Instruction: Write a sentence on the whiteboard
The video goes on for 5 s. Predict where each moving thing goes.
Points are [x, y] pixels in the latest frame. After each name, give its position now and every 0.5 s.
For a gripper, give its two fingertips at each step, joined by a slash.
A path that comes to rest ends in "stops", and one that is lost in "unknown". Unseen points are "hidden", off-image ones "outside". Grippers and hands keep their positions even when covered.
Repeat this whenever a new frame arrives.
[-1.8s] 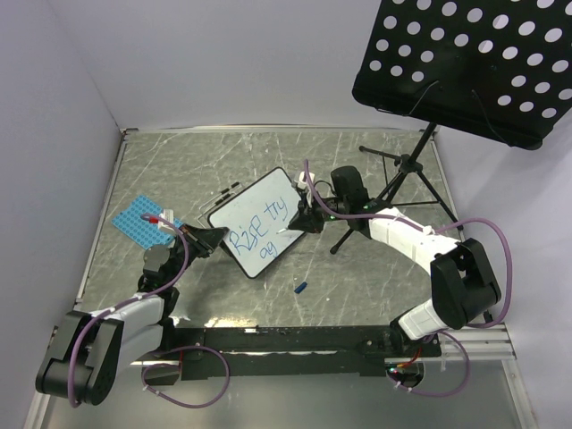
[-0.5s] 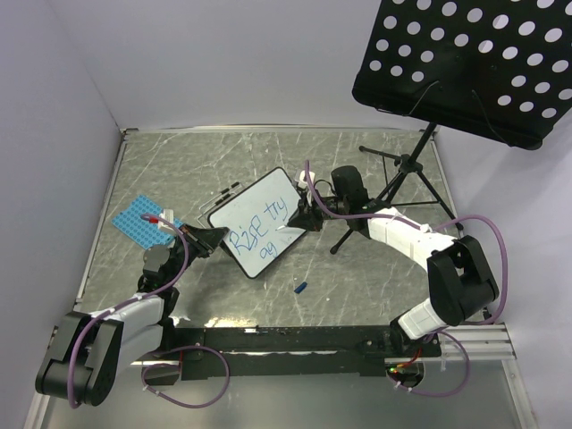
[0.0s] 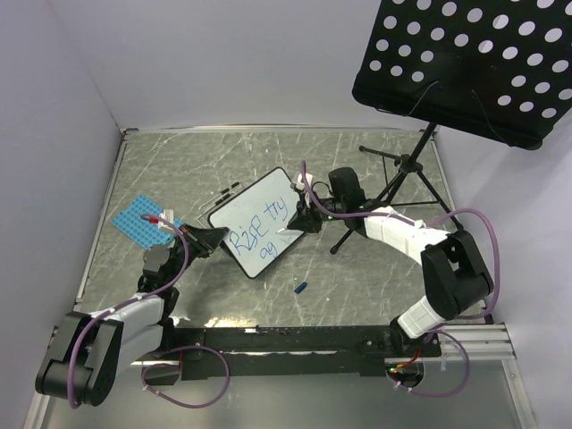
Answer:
robot's right gripper: [288, 225]/[289, 223] [286, 230]/[287, 228] [284, 232]/[285, 230] [285, 236]/[286, 234] [286, 237]/[287, 235] [286, 235]/[287, 233] [285, 230]/[286, 228] [285, 230]/[286, 228] [288, 235]/[289, 233] [291, 230]/[291, 228] [290, 223]/[291, 221]

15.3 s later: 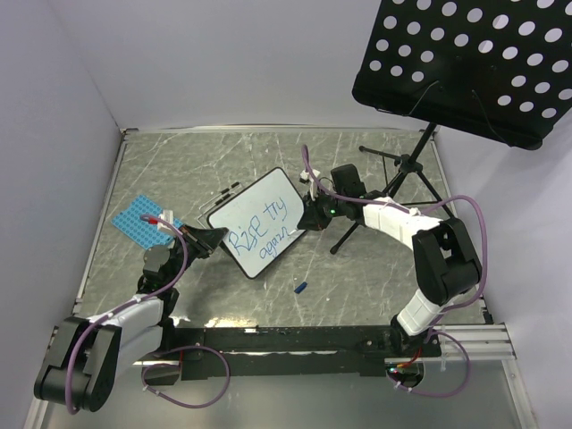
small whiteboard: [261, 222] [261, 222] [261, 222] [261, 221] [261, 218] [244, 192] [231, 180] [224, 190] [223, 196] stops
white marker pen: [301, 227] [304, 223] [306, 221] [308, 221] [312, 221] [314, 226] [315, 230] stops
robot's left gripper: [226, 229]/[226, 229] [226, 228]/[226, 228] [226, 228]/[226, 228] [226, 229]/[227, 229] [225, 224]/[226, 224] [218, 201]/[218, 201] [187, 182]/[187, 182] [188, 193]/[189, 193] [187, 200]/[187, 200] [188, 208]/[189, 208] [187, 206]/[188, 206]
robot's right gripper: [299, 226]/[300, 224] [303, 220]/[304, 218] [304, 219]/[305, 217] [307, 219]/[308, 217] [311, 219]/[311, 217] [312, 226]/[313, 225] [314, 226]/[314, 225] [315, 227]/[315, 225] stops

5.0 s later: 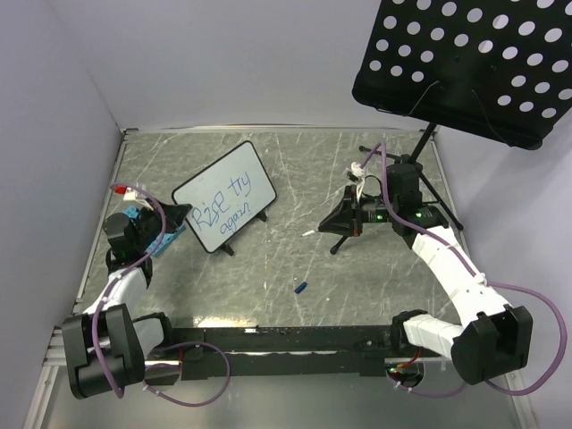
white marker pen: [319, 230] [321, 229] [323, 228] [323, 228] [323, 228] [323, 228] [323, 230] [326, 234] [329, 234] stops
robot's left gripper: [187, 206]/[188, 206] [187, 208]/[187, 208] [183, 212]/[187, 211] [175, 220]/[185, 219] [165, 220]/[183, 219] [152, 219]/[181, 215] [157, 198]/[183, 192] [260, 264]/[284, 277] [291, 272]/[306, 284] [297, 280]/[305, 286] [296, 286]/[302, 291]
robot's right gripper: [319, 227]/[319, 225] [320, 226]/[321, 224] [323, 225]/[324, 223] [323, 224]/[324, 223] [323, 225]/[324, 223] [323, 225]/[324, 223] [323, 227]/[324, 225] [326, 232]/[326, 231] [328, 233]/[328, 232] stops

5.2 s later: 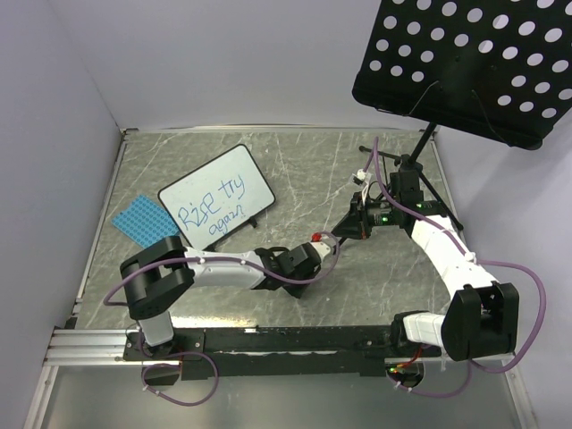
white marker pen: [333, 233] [333, 234] [327, 241] [319, 251] [315, 255] [315, 256] [314, 257] [312, 259] [313, 257] stops
robot's left gripper: [299, 285]/[303, 290] [303, 287]/[305, 289] [289, 281]/[291, 283] [289, 266]/[291, 268] [293, 270]/[295, 272] stops
robot's right gripper: [332, 232]/[333, 231] [332, 233]/[333, 231] [329, 237]/[330, 235] [315, 254]/[315, 252] [314, 254]/[315, 252] [314, 254]/[314, 253] [313, 256]/[313, 254] [311, 258]/[311, 257] [313, 253]/[313, 252] stops

